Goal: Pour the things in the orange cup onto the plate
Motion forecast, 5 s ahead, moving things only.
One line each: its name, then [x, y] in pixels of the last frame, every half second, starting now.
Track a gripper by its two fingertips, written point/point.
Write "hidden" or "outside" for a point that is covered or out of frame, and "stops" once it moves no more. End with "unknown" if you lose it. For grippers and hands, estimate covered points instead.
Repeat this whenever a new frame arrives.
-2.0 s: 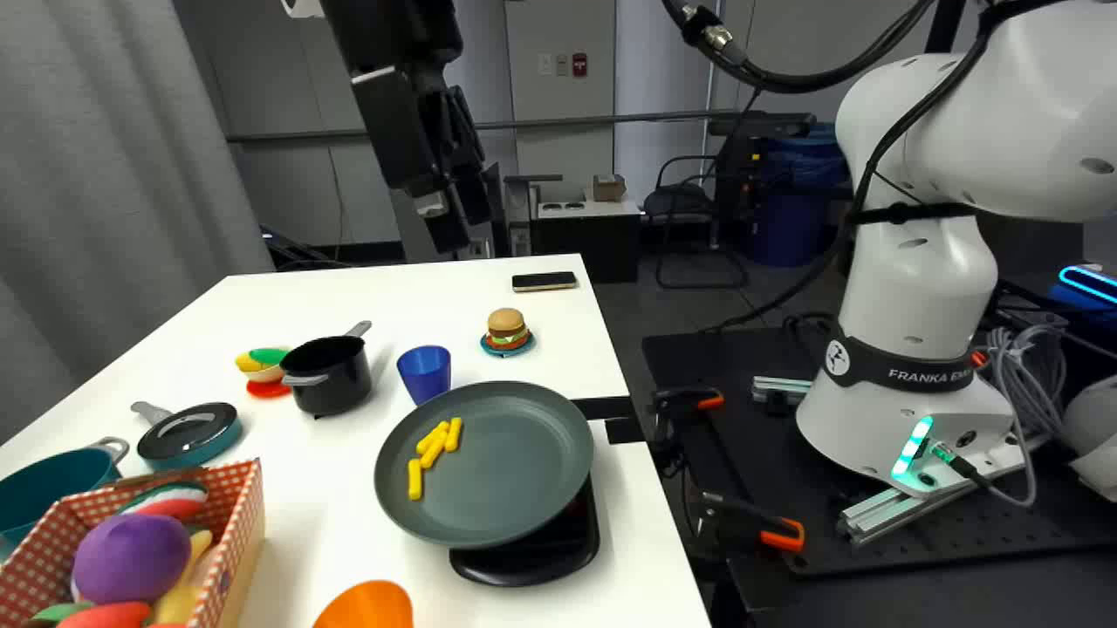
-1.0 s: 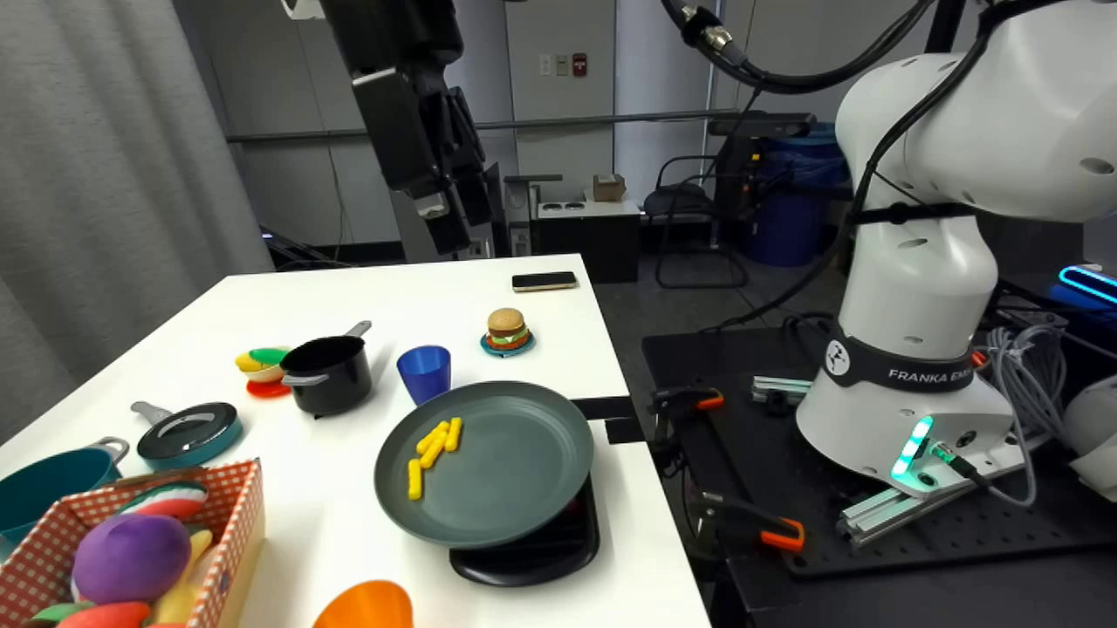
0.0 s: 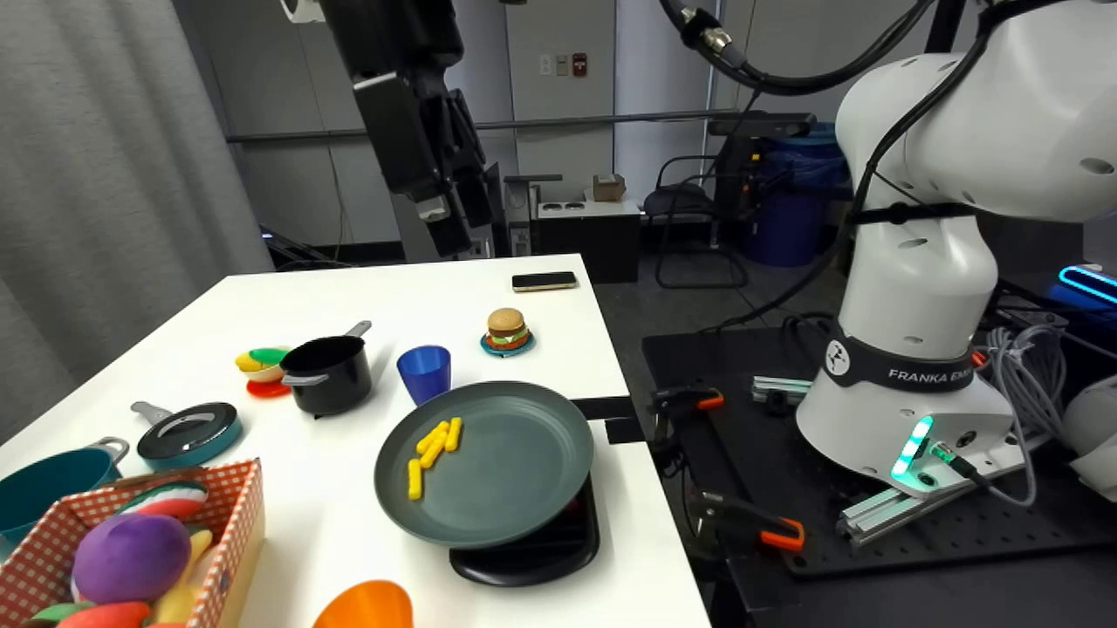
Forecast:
gripper: [482, 224]/[457, 252] [483, 243]/[462, 279] [462, 286]/[448, 334] [430, 337]/[421, 395] [407, 382]/[405, 447] [397, 423]/[411, 495] [387, 457]/[413, 531] [394, 489]/[431, 562] [405, 505]/[447, 577] [405, 503]/[447, 575] [401, 531]/[450, 601]

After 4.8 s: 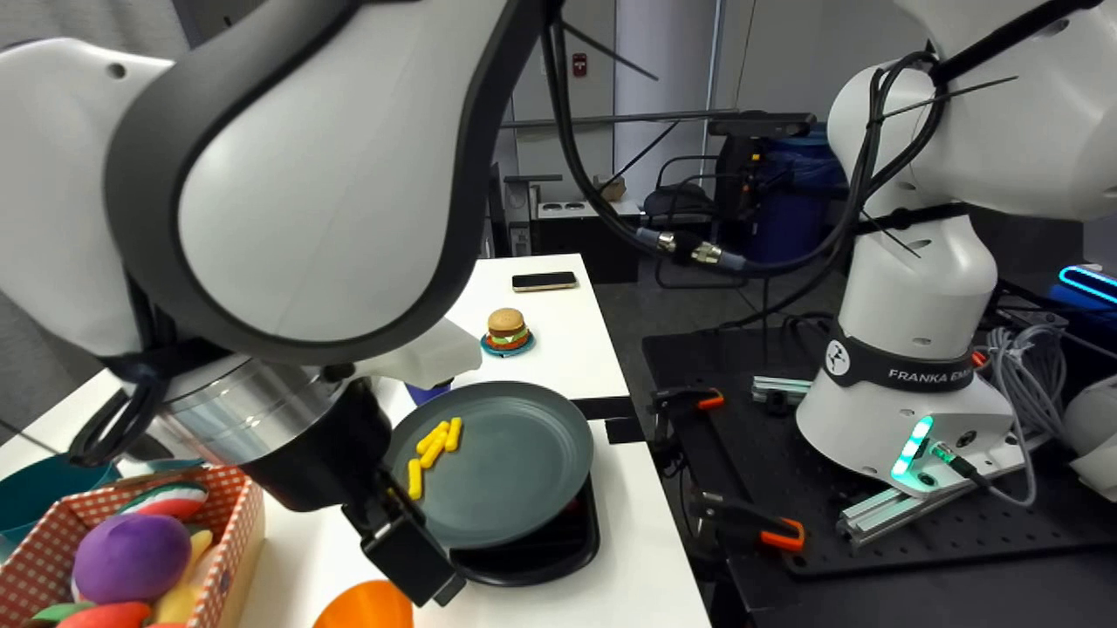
orange plastic cup: [365, 621] [365, 621] [365, 621] [365, 621] [365, 621] [365, 621] [367, 621] [374, 621] [378, 622] [370, 618] [327, 605]
gripper: [404, 514]/[449, 584] [390, 558]/outside [387, 592]/outside [382, 621]/outside [379, 626]/outside [379, 626]/outside outside outside outside outside [355, 620]/[358, 624]

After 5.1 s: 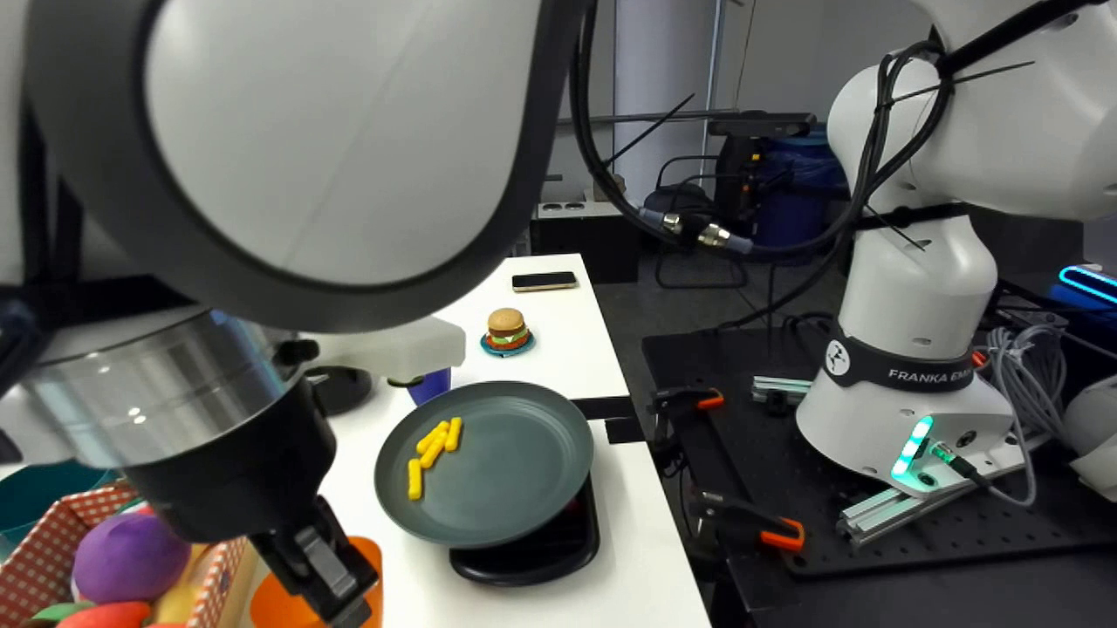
orange plastic cup: [321, 604] [324, 557] [326, 511] [326, 472] [315, 459] [288, 458] [268, 457] [258, 445] [256, 466] [298, 530] [341, 595]
gripper: [350, 614]/[353, 618] [318, 547]/[321, 550] [319, 496]/[321, 499] [364, 461]/[366, 464] [358, 449]/[361, 452] [335, 452]/[337, 455] [314, 446]/[316, 450] [317, 439]/[319, 443] [290, 427]/[292, 431] [300, 445]/[302, 448] [421, 607]/[425, 610]

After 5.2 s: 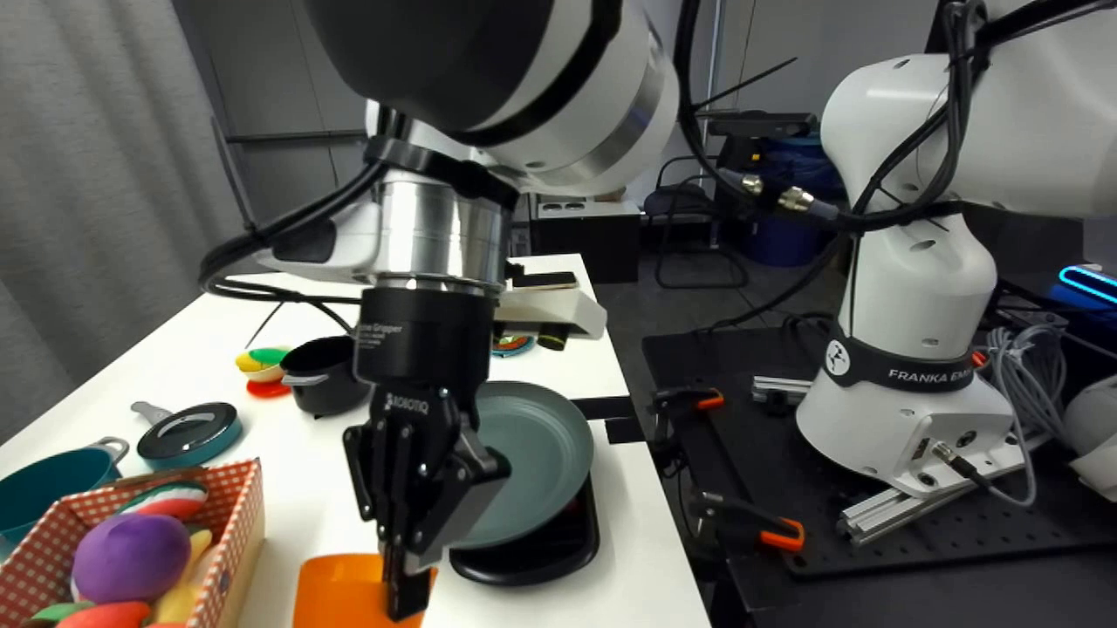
orange plastic cup: [358, 621] [306, 536] [302, 447] [320, 393] [343, 381] [367, 399] [352, 397] [302, 376] [260, 307] [217, 236] [183, 188]
gripper: [407, 604]/[410, 607] [354, 492]/[357, 492] [352, 388]/[355, 387] [383, 341]/[386, 338] [404, 311]/[408, 308] [447, 287]/[452, 283] [417, 361]/[421, 357] [372, 329]/[377, 325] [349, 264]/[354, 260] [328, 215]/[334, 211] [312, 177]/[319, 174]

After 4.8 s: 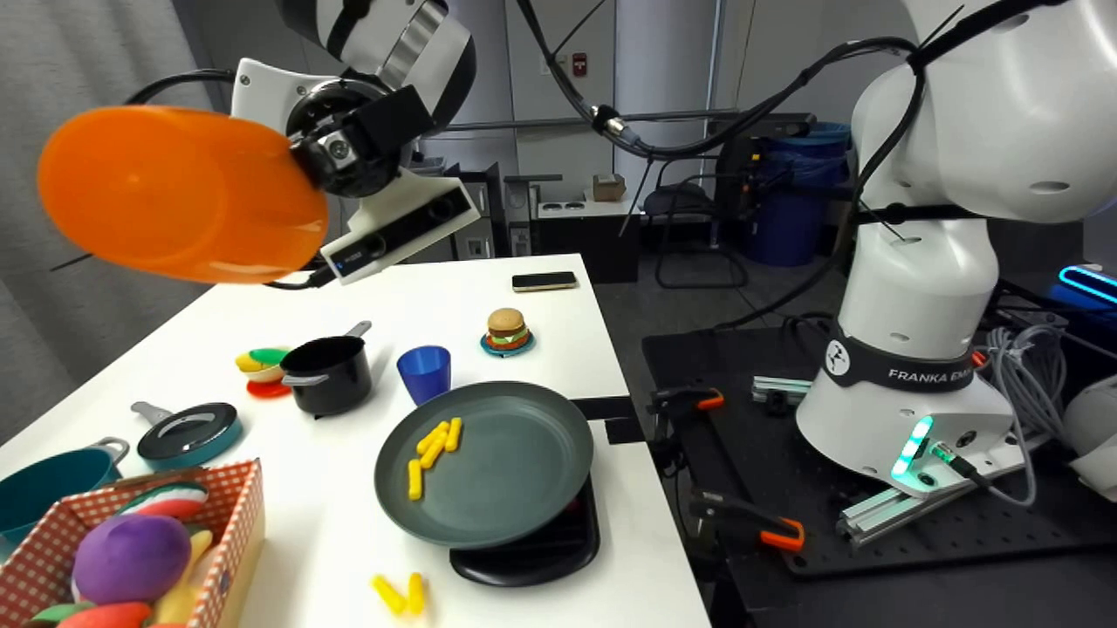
orange plastic cup: [183, 194] [185, 181] [211, 208] [270, 332] [269, 488] [291, 565] [345, 504] [364, 498] [369, 513] [352, 560] [344, 593]
yellow toy fry: [389, 595] [311, 603] [314, 602] [314, 602] hidden hidden [314, 602] [314, 602] [314, 602] [314, 602] hidden
gripper: [313, 185]/[319, 181] [318, 177]/[325, 174] [330, 193]/[337, 190] [349, 300]/[353, 297] [332, 435]/[336, 433] [346, 527]/[351, 527] [394, 450]/[397, 451] [414, 450]/[417, 452] [388, 492]/[391, 494] [374, 548]/[377, 550] [364, 586]/[367, 588]

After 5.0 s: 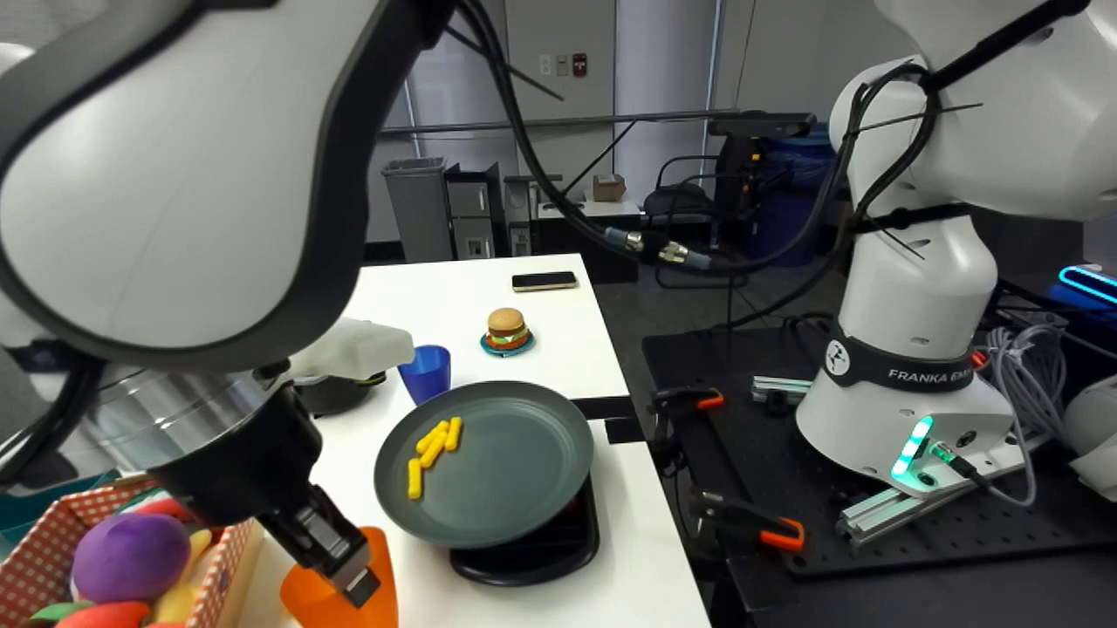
orange plastic cup: [344, 593] [360, 612] [359, 620] [356, 604] [363, 601] [370, 605] stops
gripper: [364, 586]/[367, 588] [380, 615]/[383, 617] outside [374, 599]/[377, 601] [366, 586]/[384, 599] [342, 572]/[396, 609] [316, 565]/[387, 613] [320, 509]/[386, 570] [353, 457]/[401, 533] [413, 390]/[448, 459] [482, 363]/[520, 435]

